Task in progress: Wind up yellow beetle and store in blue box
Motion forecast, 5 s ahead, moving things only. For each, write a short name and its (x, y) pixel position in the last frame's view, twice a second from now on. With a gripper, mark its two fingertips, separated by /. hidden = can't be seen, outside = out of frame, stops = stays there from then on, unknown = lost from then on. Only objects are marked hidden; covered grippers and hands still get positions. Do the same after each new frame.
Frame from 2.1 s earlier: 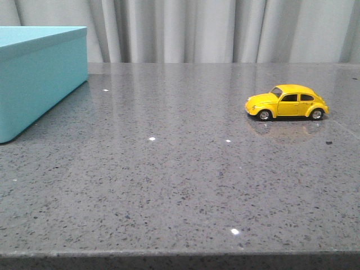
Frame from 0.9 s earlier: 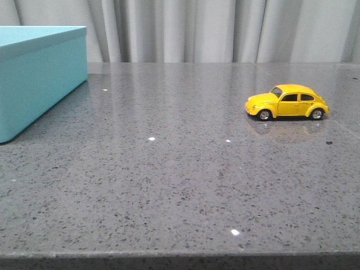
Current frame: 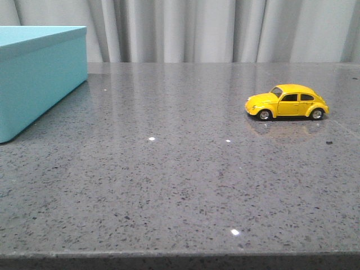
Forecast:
yellow toy beetle car: (287, 103) (287, 103) (287, 103) (287, 103) (287, 103) (287, 103) (294, 103) (305, 103) hidden (273, 101) (170, 102)
robot's right gripper: outside outside outside outside (281, 35)/(318, 41) (265, 72)/(300, 75) (263, 87)/(298, 90) (318, 88)/(356, 88) (359, 64)/outside (351, 33)/outside outside

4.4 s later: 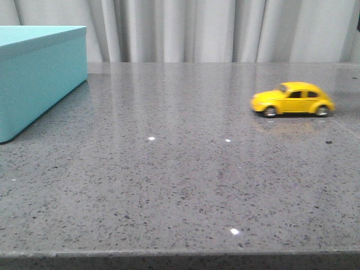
yellow toy beetle car: (293, 101) (191, 102) (88, 102) (88, 102) (88, 102) (88, 102) (89, 103) (89, 97) hidden hidden hidden
robot's left gripper: outside outside outside outside/(81, 11) (95, 65)/(96, 82) (99, 90)/(100, 107) (100, 90)/(100, 103) (106, 39)/(110, 50) outside outside outside
robot's right gripper: (352, 25)/outside outside outside outside stops

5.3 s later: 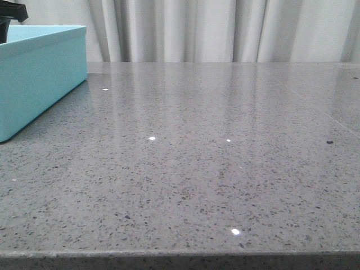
robot's left gripper: outside outside/(1, 57) outside outside stops

